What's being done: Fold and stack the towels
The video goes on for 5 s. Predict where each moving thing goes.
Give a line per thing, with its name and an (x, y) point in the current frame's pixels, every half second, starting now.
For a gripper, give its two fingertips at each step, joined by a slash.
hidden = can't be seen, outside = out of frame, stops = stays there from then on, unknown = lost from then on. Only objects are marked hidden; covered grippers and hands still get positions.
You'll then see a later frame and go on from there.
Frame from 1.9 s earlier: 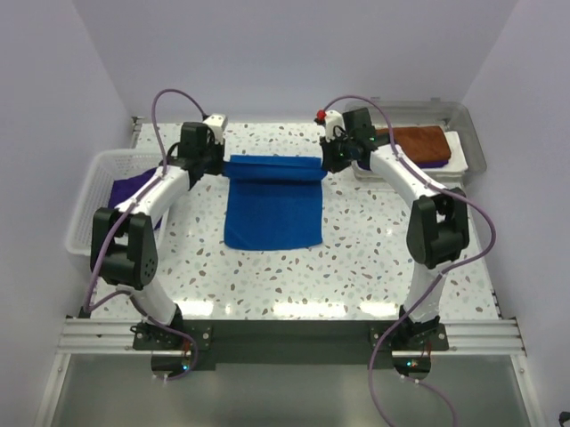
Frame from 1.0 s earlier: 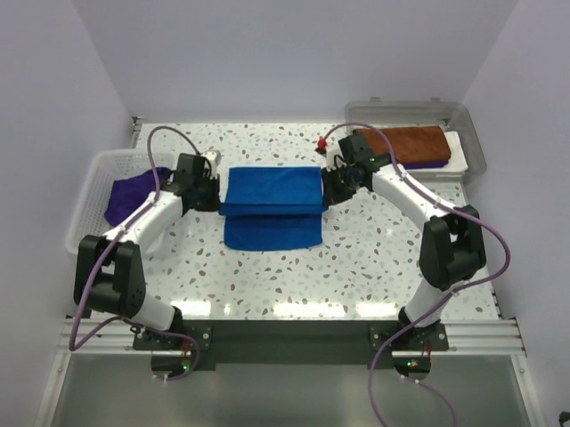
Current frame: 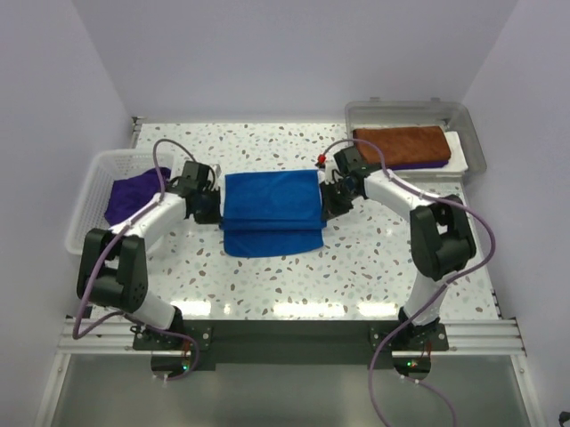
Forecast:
blue towel: (273, 213) (273, 216) (273, 217) (273, 217) (273, 218) (273, 218) (276, 229) (277, 235) stops
robot's left gripper: (221, 222)/(221, 222) (219, 220)/(219, 220) (223, 243)/(223, 243) (213, 244)/(224, 243) (222, 236)/(235, 235) (229, 255)/(232, 255) (232, 268)/(235, 268) (231, 217)/(237, 216) (235, 204)/(235, 204) (230, 199)/(240, 198) (225, 178)/(240, 184)
robot's right gripper: (323, 219)/(323, 219) (327, 217)/(327, 217) (325, 233)/(325, 233) (324, 240)/(332, 238) (313, 235)/(320, 232) (318, 251)/(321, 251) (330, 263)/(335, 263) (319, 199)/(322, 198) (313, 193)/(315, 193) (319, 192)/(323, 191) (318, 179)/(325, 173)

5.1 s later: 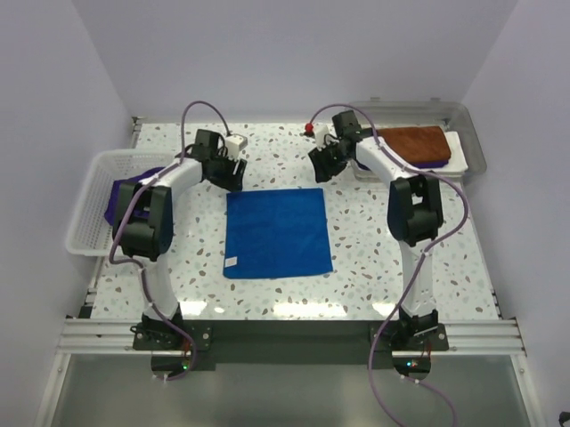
blue towel: (277, 234) (277, 234) (277, 234) (277, 234) (277, 234) (277, 231) (283, 218) (285, 214) (289, 219) (291, 227) (291, 230)
robot's left gripper: (228, 182)/(242, 188) (233, 185)/(245, 193) (234, 188)/(243, 195) (232, 191)/(239, 196) (230, 193)/(234, 196) (231, 195)/(231, 195) (233, 185)/(233, 185) (232, 183)/(232, 183) (235, 196)/(235, 196) (240, 218)/(240, 218) (238, 226)/(238, 226)
robot's right gripper: (317, 181)/(324, 176) (316, 194)/(322, 188) (318, 192)/(318, 191) (318, 192)/(318, 192) (318, 192)/(318, 192) (319, 191)/(319, 191) (321, 172)/(321, 172) (327, 164)/(327, 164) (334, 172)/(334, 172) (342, 208)/(342, 208) (343, 213)/(343, 213)

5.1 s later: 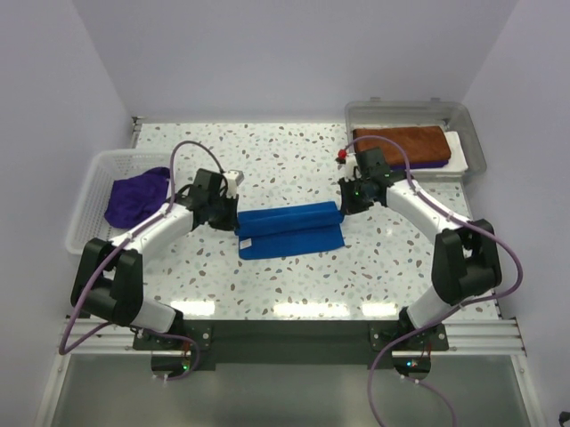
robot's left gripper: (238, 227)/(238, 227) (237, 235)/(237, 235) (239, 242)/(239, 242) (232, 234)/(248, 236) (250, 234)/(262, 235) (243, 263)/(251, 263) (250, 238)/(256, 238) (246, 255)/(247, 255) (232, 240)/(235, 240) (255, 224)/(264, 226) (268, 248)/(273, 249)
robot's right gripper: (342, 212)/(342, 212) (344, 226)/(344, 226) (344, 228)/(344, 228) (339, 223)/(345, 222) (321, 236)/(327, 235) (333, 245)/(338, 245) (332, 238)/(338, 237) (338, 243)/(343, 243) (328, 216)/(333, 216) (323, 220)/(325, 220) (330, 221)/(332, 221)

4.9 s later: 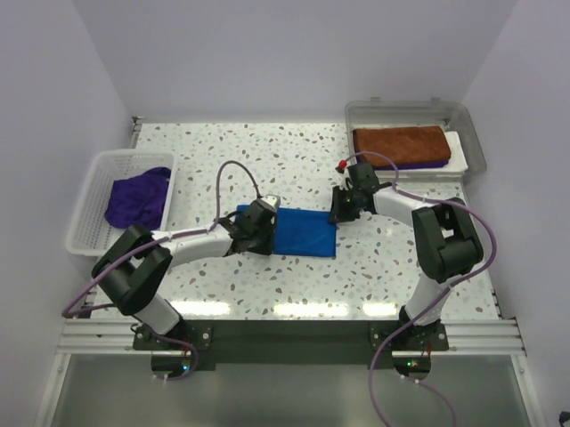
blue towel: (286, 231) (281, 232) (280, 231) (280, 232) (283, 233) (286, 234) (288, 233) (289, 232) (310, 208) (337, 175) (364, 143)
robot's left gripper: (268, 248)/(273, 249) (252, 244)/(264, 247) (310, 228)/(329, 239) (315, 249)/(329, 259) (322, 253)/(322, 253) (324, 251)/(324, 251) (327, 242)/(327, 242) (314, 237)/(335, 246) (284, 205)/(314, 210) (200, 206)/(230, 205) (194, 215)/(224, 214)
robot's right gripper: (329, 221)/(330, 221) (330, 219)/(340, 220) (353, 225)/(379, 231) (358, 234)/(384, 242) (348, 235)/(371, 245) (326, 224)/(343, 240) (317, 222)/(329, 239) (324, 236)/(325, 237) (330, 218)/(330, 218) (341, 147)/(342, 147) (394, 122)/(395, 122)

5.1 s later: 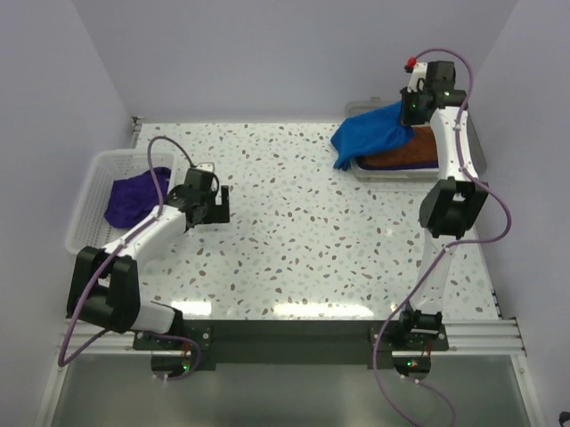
blue towel: (371, 133) (383, 135) (394, 138) (399, 142) stops
purple towel: (138, 199) (138, 199) (138, 199) (138, 199) (138, 199) (141, 199) (144, 199) (155, 171) (204, 168) (280, 234) (280, 235)
robot's left gripper: (195, 217)/(224, 216) (194, 221)/(224, 220) (195, 223)/(224, 223) (195, 224)/(224, 224) (196, 221)/(225, 221) (148, 191)/(178, 180) (129, 214)/(151, 199) (139, 199)/(139, 199) (199, 110)/(200, 110) (240, 234)/(264, 235) (257, 238)/(281, 243)
robot's right gripper: (399, 122)/(400, 122) (415, 121)/(416, 121) (428, 119)/(429, 119) (427, 135)/(430, 134) (436, 139)/(464, 136) (365, 136)/(397, 136) (308, 206)/(334, 198) (311, 215)/(336, 206) (318, 196)/(346, 185) (320, 214)/(345, 203) (325, 235)/(337, 232)

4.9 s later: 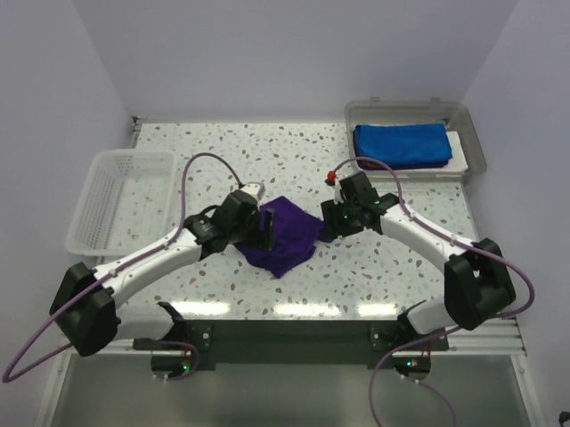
purple towel: (281, 236) (278, 234) (276, 231) (307, 220) (330, 229) (303, 256) (303, 254) (302, 255) (297, 257) (292, 259) (291, 259)
robot's left gripper: (250, 238)/(274, 242) (279, 251)/(301, 262) (268, 255)/(269, 255) (285, 227)/(285, 227) (256, 286)/(256, 286) (231, 285)/(257, 286) (259, 217)/(279, 220) (270, 231)/(272, 231) (253, 259)/(254, 259) (238, 258)/(259, 261) (229, 219)/(252, 222)
robot's right gripper: (325, 236)/(338, 232) (324, 236)/(337, 233) (332, 234)/(332, 234) (355, 156)/(355, 156) (336, 147)/(336, 147) (283, 191)/(296, 180) (350, 205)/(365, 201) (345, 207)/(360, 204) (342, 210)/(356, 206) (334, 200)/(345, 197) (329, 201)/(339, 197)

